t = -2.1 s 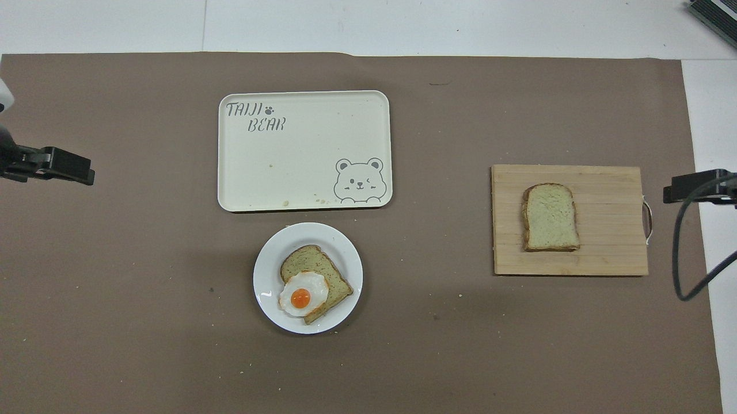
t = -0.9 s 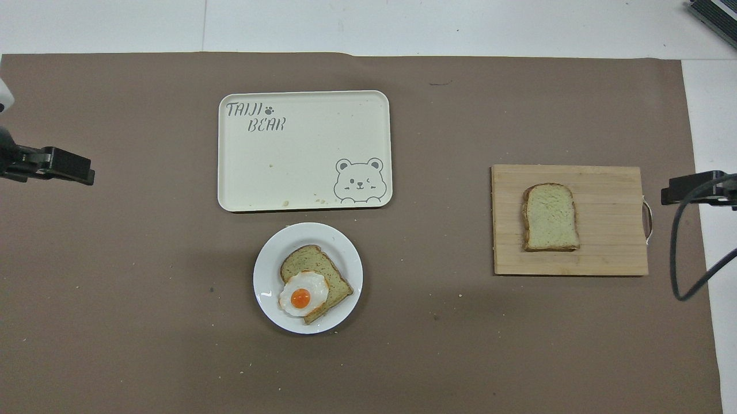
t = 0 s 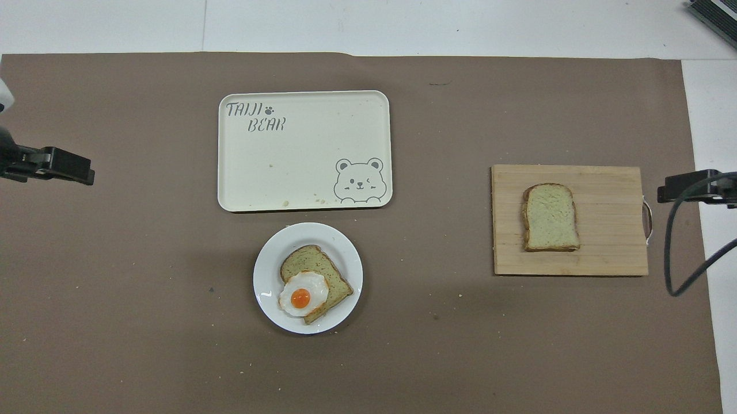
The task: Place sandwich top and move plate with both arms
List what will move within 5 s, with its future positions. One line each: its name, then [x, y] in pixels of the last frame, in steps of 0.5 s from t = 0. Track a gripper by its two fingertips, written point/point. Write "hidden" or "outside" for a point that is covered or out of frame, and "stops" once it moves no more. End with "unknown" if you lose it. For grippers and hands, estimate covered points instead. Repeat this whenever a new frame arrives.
bread slice: [550, 217] [550, 217] [550, 217] [550, 217] [551, 217] [550, 217] [539, 213] [519, 207] [449, 215] [357, 254] [327, 268]
robot's right gripper: [726, 202]/[661, 197] [677, 191]/[620, 194] [614, 186]/[572, 189] [593, 210]/[557, 213] [575, 217]/[555, 219] [572, 217]/[564, 217] [571, 211]/[569, 211] [565, 203]/[562, 203] [459, 217]/[457, 217] [379, 249]/[377, 249] [339, 279]/[336, 279]

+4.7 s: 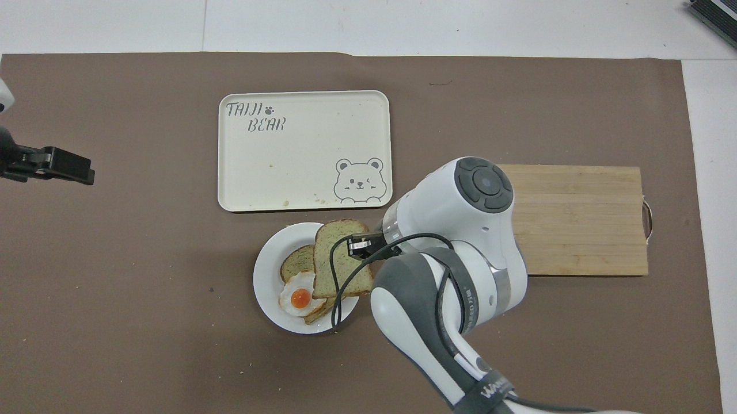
bread slice: [343, 260] [315, 275] [308, 277] stops
robot's left gripper: [86, 177]/[24, 175] [86, 177]/[24, 175] [86, 177]/[24, 175] [86, 177]/[24, 175] [86, 177]/[24, 175] [86, 177]/[24, 175] [86, 177]/[24, 175] [87, 177]/[24, 175] [137, 195]/[89, 199] [203, 229]/[171, 233] [243, 268]/[218, 268]
robot's right gripper: [358, 267]/[355, 267] [333, 277]/[331, 277] [338, 273]/[326, 274] [399, 225]/[357, 225] [506, 195]/[458, 192] [615, 198]/[560, 194] [711, 188]/[645, 180] outside/[677, 186] stops

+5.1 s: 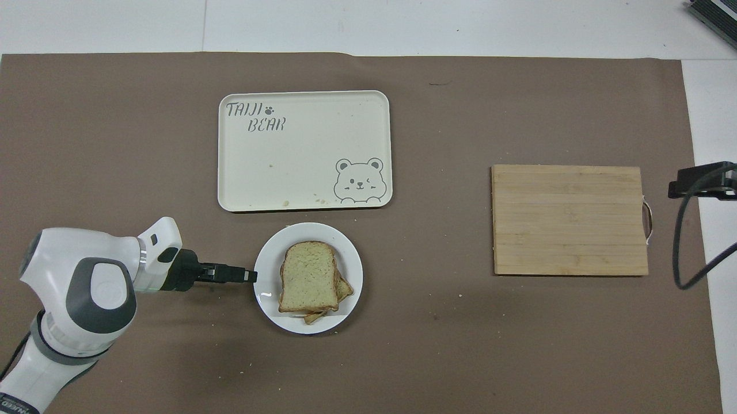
bread slice: [309, 277] [309, 277] [310, 276] [299, 253] [284, 196] [280, 158] [293, 135] stops
white round plate: [307, 278] [307, 278] [309, 276] [297, 254] [281, 198] [278, 162] [289, 139] stops
bread slice: [316, 283] [316, 283] [316, 283] [303, 261] [289, 206] [287, 170] [296, 146] stops
robot's left gripper: [248, 272]/[223, 271] [269, 285]/[254, 284] [273, 284]/[271, 285] [255, 265]/[253, 266] [242, 217]/[241, 218] [238, 168]/[236, 169] [251, 152]/[250, 153] [238, 139]/[223, 148] [195, 140]/[158, 148] [125, 161]/[70, 160] [81, 192]/[16, 189]

